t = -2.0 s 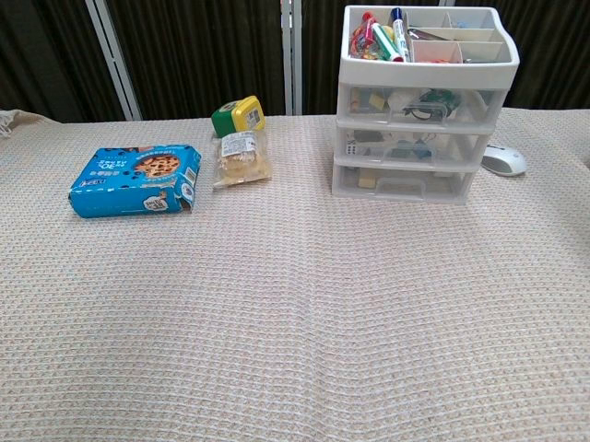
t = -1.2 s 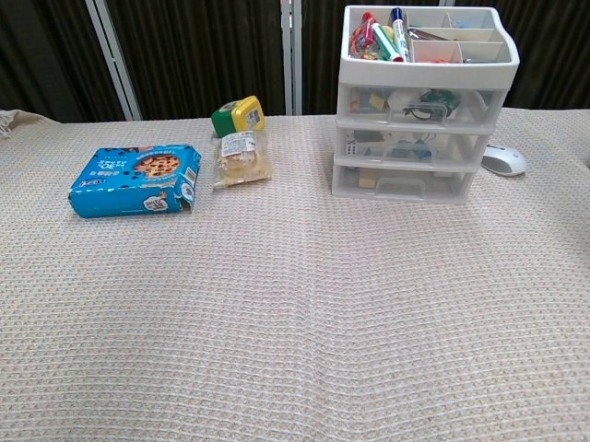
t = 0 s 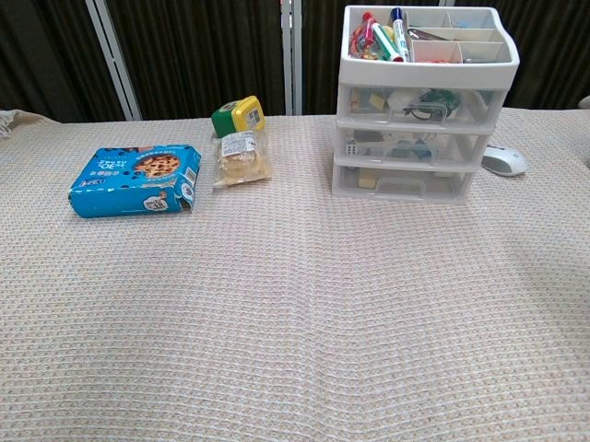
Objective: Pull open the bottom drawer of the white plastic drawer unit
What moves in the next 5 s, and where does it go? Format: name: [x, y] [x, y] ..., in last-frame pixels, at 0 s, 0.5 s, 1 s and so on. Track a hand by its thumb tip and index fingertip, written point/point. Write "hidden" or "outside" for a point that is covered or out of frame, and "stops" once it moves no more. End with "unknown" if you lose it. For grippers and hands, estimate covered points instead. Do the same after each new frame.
black and silver robot hand: [579, 105]/[588, 138] [452, 161]/[462, 190] [417, 158]/[412, 168] [405, 147]/[383, 154] [400, 147]/[377, 152] [398, 146]/[376, 149] [398, 147]/[375, 148] [401, 147]/[379, 146] [398, 145]/[377, 144] [391, 144]/[367, 142] [394, 147]/[371, 146]

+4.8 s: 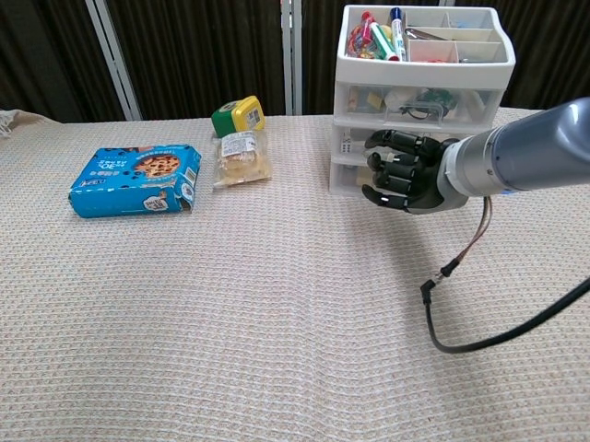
clear plastic drawer: [407, 141] [407, 140] [406, 140] [401, 139] [398, 146] [398, 152] [398, 153] [398, 153] [398, 153] [397, 156] [395, 166]
small white cylinder: hidden hidden hidden hidden [411, 142] [411, 143] [411, 144] [411, 144] [411, 144] [411, 147] [410, 158]
black and silver robot hand: [390, 146]/[365, 146] [401, 147]/[379, 147] [407, 146]/[386, 145] [395, 140]/[371, 138] [392, 150]/[369, 149] [388, 159]/[362, 165] [382, 145]/[379, 176] [421, 140]/[429, 174] [450, 145]/[461, 176] [446, 165]/[456, 189] [444, 184]/[457, 202]

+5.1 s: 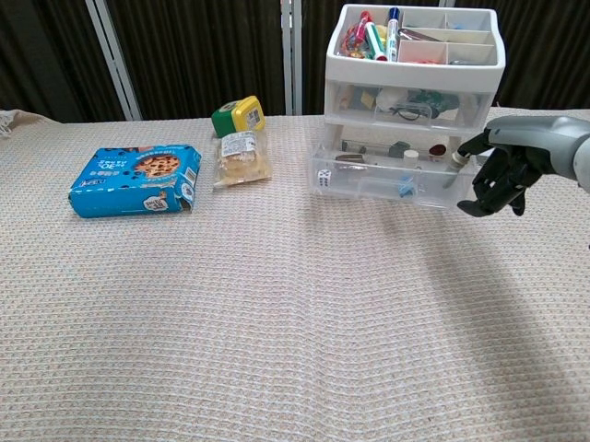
clear plastic drawer: [395, 168] [400, 174] [402, 179] stops
black and silver robot hand: [444, 187]/[457, 204] [454, 193]/[469, 212] [452, 169]/[469, 213] [436, 125]/[455, 177] [412, 113]/[441, 154] [390, 116]/[427, 155] [394, 130]/[423, 158] [396, 149]/[429, 175] [397, 155]/[431, 176] [399, 161]/[429, 178] [401, 159]/[431, 175]

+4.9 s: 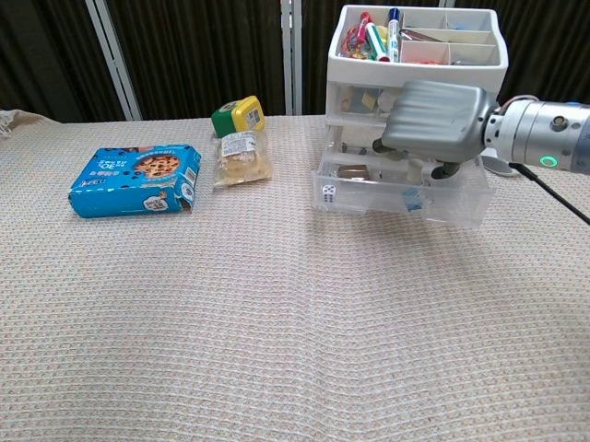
small white cylinder: [415, 170] [414, 170] [413, 170] [413, 171] [413, 163] [436, 132] [513, 125] [569, 159] [579, 203] [547, 235] [545, 244]
black and silver robot hand: [400, 159]/[432, 176] [405, 160]/[423, 171] [407, 162]/[420, 170] [407, 165]/[420, 173] [408, 158]/[420, 166] [431, 126]/[442, 137] [507, 118]/[520, 130] [562, 152]/[574, 164] [579, 189]/[588, 201] [572, 187]/[588, 204] outside

